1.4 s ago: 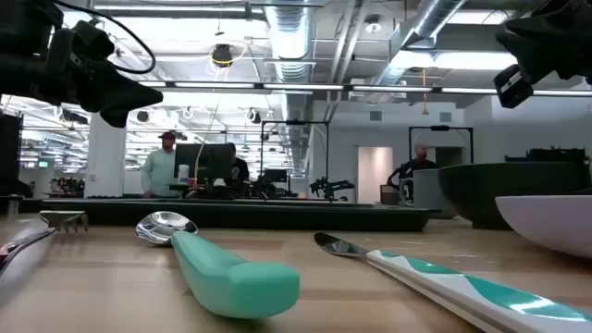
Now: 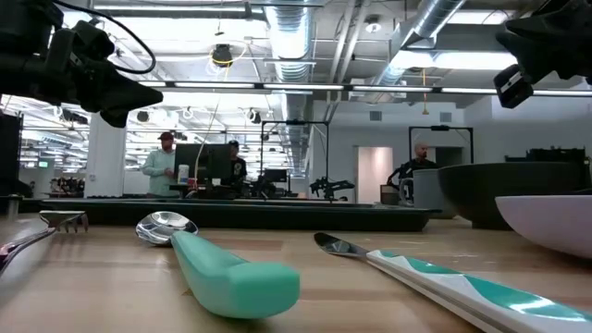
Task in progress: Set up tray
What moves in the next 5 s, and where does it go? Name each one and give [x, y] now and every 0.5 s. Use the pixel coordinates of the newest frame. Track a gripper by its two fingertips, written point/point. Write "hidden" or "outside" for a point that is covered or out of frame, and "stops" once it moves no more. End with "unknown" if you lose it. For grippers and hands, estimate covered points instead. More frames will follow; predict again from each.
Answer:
robot's right gripper: [505, 29]/[497, 37] [505, 29]/[497, 37] [505, 29]/[497, 37] [473, 47]/[470, 53] [460, 52]/[459, 60] [447, 30]/[446, 37] [412, 86]/[415, 87] [419, 146]/[424, 145] [415, 159]/[425, 156] [419, 182]/[427, 178] [426, 188]/[427, 187]

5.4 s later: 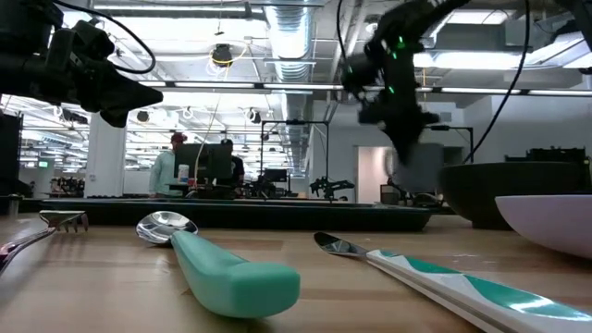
gray mug: [418, 167] [353, 138] [352, 169] [349, 188] stops
robot's right gripper: [403, 163]/[404, 163] [342, 130]/[342, 130] [336, 175]/[336, 175] [337, 187]/[338, 187] [332, 188]/[338, 187] [321, 151]/[330, 153] [339, 69]/[347, 77] [434, 62]/[444, 70] [548, 12]/[562, 39] outside outside

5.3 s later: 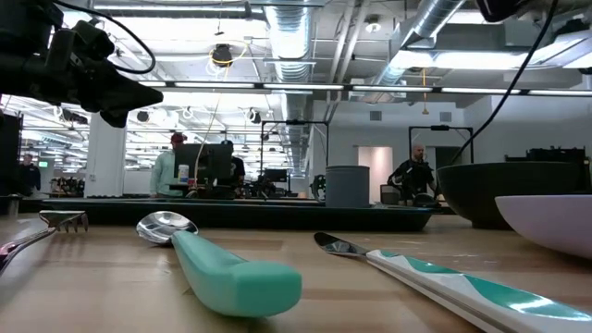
lilac plate: [561, 224] [561, 224] [555, 222] [536, 186] [509, 133] [479, 95] [426, 74] [351, 114] [305, 156] [318, 186] [326, 191]
robot's right gripper: outside outside outside outside outside outside outside [340, 49]/[340, 49] [302, 150]/[302, 150] [294, 185]/[294, 185] [296, 186]/[302, 188]

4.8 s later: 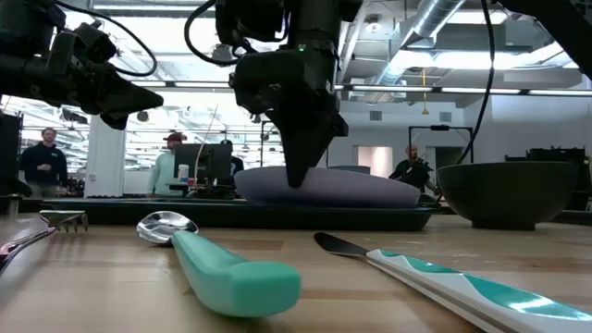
lilac plate: [327, 189] [325, 196] [324, 203] stops
dark green bowl: [507, 194] [507, 194] [507, 194] [507, 194] [507, 194] [511, 185] [426, 126] [342, 141] [330, 163] [324, 175] [324, 177]
robot's right gripper: [298, 185]/[299, 186] [286, 156]/[299, 163] [382, 87]/[397, 88] [441, 146]/[457, 140] [469, 182]/[481, 175] [475, 186]/[475, 185] [402, 109]/[402, 109] [349, 124]/[349, 124] [333, 157]/[333, 157] [332, 162]/[331, 164] [290, 72]/[292, 86]

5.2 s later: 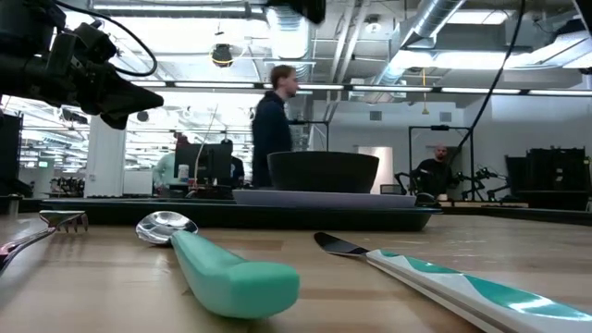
robot's left gripper: [163, 101]/[163, 101] [166, 101]/[166, 101] [167, 103]/[167, 103] [148, 73]/[148, 72] [134, 122]/[138, 110] [44, 124]/[46, 109] outside outside outside outside outside
robot's right gripper: outside/[266, 10] outside outside [431, 53]/[433, 71] [468, 86]/[465, 98] [483, 95]/[477, 105] [476, 99]/[470, 107] stops

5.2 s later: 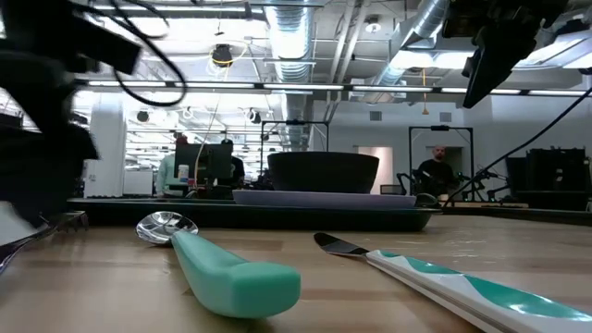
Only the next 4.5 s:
black cloth napkin with white tag: [37, 174] [93, 189] [124, 195] [144, 199] [154, 202] stops
iridescent metal fork: [37, 237] [52, 242] stops
robot's left gripper: [59, 147]/[59, 147] [157, 163]/[157, 163] [187, 183]/[187, 183] [192, 200]/[192, 200] [205, 197]/[205, 197] [207, 196]/[206, 198] [213, 161]/[214, 165] [186, 53]/[196, 44] [113, 54]/[133, 46] [54, 164]/[82, 164]

